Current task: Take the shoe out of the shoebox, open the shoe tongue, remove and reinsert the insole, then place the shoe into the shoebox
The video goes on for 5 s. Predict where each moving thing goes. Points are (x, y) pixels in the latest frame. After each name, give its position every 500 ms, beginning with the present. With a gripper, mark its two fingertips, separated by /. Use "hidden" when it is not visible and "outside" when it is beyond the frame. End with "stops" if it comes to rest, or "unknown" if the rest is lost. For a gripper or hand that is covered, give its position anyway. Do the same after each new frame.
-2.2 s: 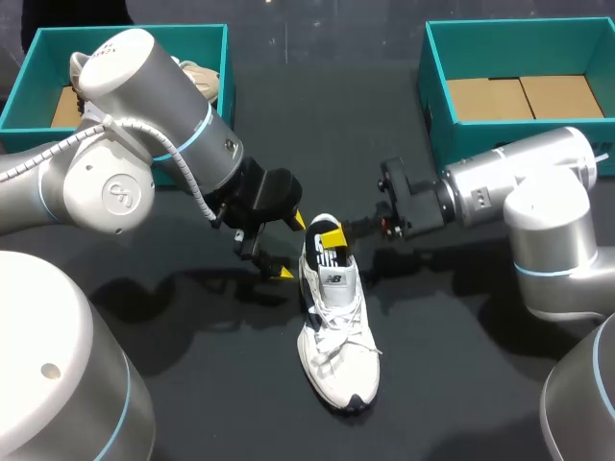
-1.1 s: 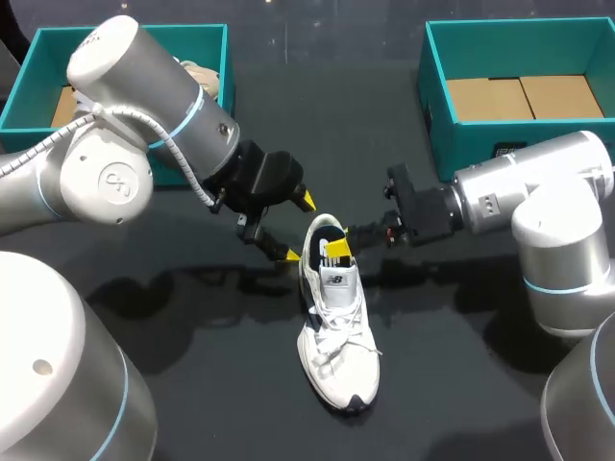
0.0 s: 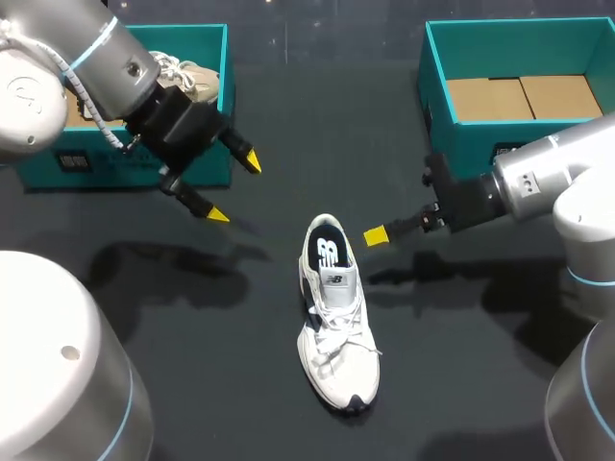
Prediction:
robot's left gripper: (255, 176)/(228, 220) (244, 172)/(216, 216) (220, 170)/(191, 211) (198, 160)/(167, 202) (184, 163)/(151, 202) (163, 158)/(128, 197) stops
robot's right gripper: (364, 241)/(369, 239) (383, 232)/(389, 233) (389, 231)/(389, 231) (402, 224)/(402, 224) (411, 234)/(411, 234) (399, 239)/(399, 239) (382, 239)/(382, 239) (358, 242)/(358, 242) (338, 244)/(338, 244) (330, 256)/(330, 256) (327, 252)/(327, 252)

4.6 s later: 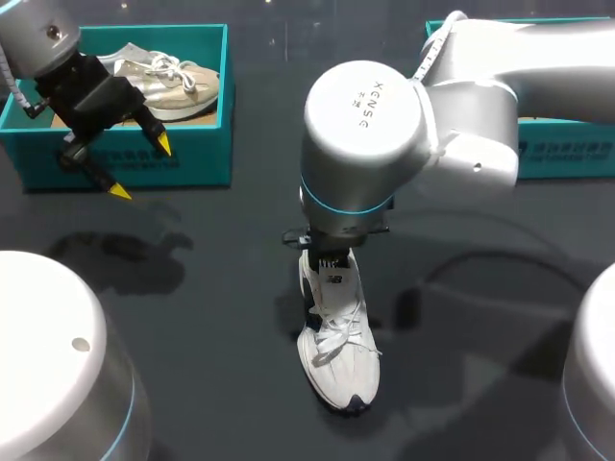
robot's right gripper: (328, 257)/(328, 257) (327, 252)/(327, 252) (323, 263)/(323, 263) (324, 266)/(324, 266) (335, 256)/(335, 255) (334, 266)/(334, 266) (338, 259)/(338, 259) (339, 271)/(339, 271) (343, 260)/(343, 260) (348, 268)/(348, 268) (335, 273)/(335, 273)

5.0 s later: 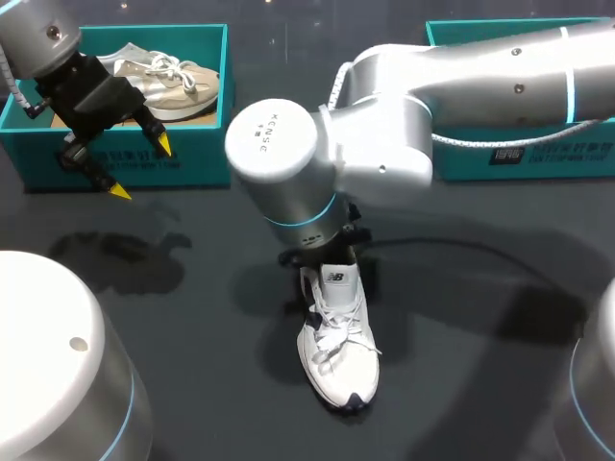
robot's right gripper: (335, 273)/(335, 273) (343, 260)/(343, 260) (345, 272)/(345, 272) (332, 276)/(332, 276) (329, 259)/(329, 259) (327, 265)/(327, 265) (332, 262)/(332, 262) (339, 263)/(339, 263) (324, 274)/(341, 270) (308, 279)/(344, 270) (310, 280)/(346, 274)

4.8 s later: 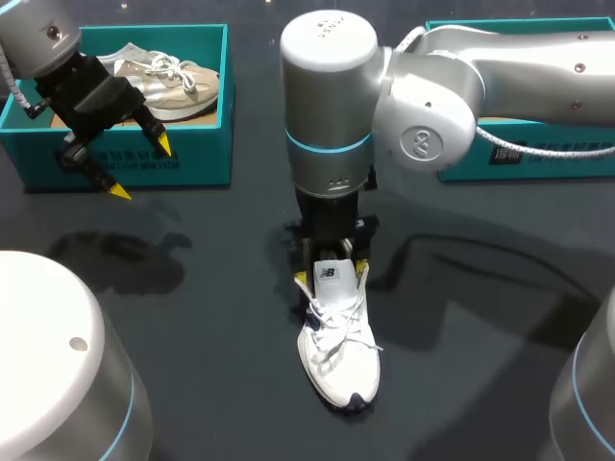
robot's right gripper: (303, 280)/(351, 271) (308, 281)/(354, 273) (303, 281)/(357, 273) (304, 280)/(360, 271) (312, 303)/(372, 299) (327, 302)/(360, 299) (327, 289)/(348, 286) (327, 285)/(346, 282) (329, 277)/(343, 275) (322, 261)/(342, 252) (320, 238)/(344, 206)

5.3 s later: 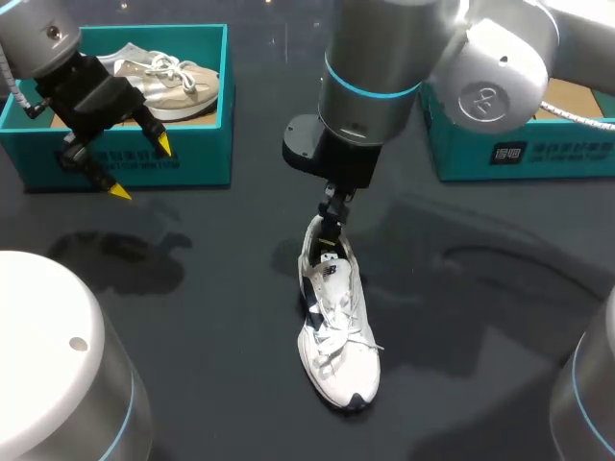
white sneaker: (337, 315) (337, 315) (337, 315) (337, 315) (337, 315) (337, 315) (346, 298) (357, 276) (369, 254) (398, 222) (459, 170)
robot's right gripper: (325, 244)/(342, 199) (318, 238)/(323, 190) (319, 238)/(315, 191) (326, 243)/(319, 198) (327, 247)/(322, 210) (326, 248)/(323, 224) (318, 239)/(317, 234) (333, 205)/(332, 199) (354, 167)/(352, 161) (374, 151)/(373, 145) (448, 82)/(446, 75)

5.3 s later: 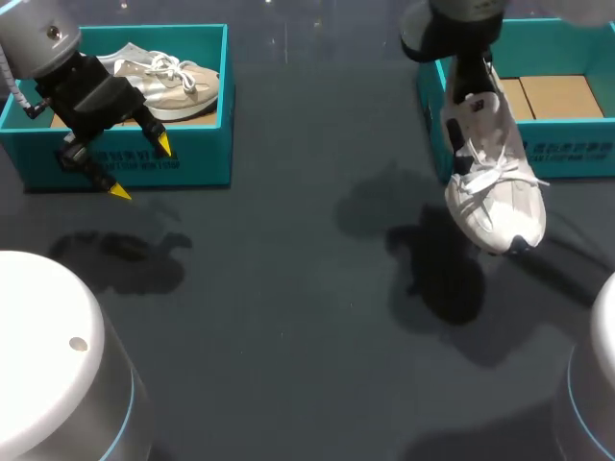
white sneaker: (489, 153) (524, 121) (550, 99) (572, 79) (595, 60) (609, 27) (612, 29) (599, 25) (579, 24) (565, 24) (561, 29)
robot's right gripper: (464, 77)/(462, 71) (487, 53)/(485, 47) (537, 9)/(535, 3) (536, 9)/(535, 3) outside outside outside outside outside outside outside

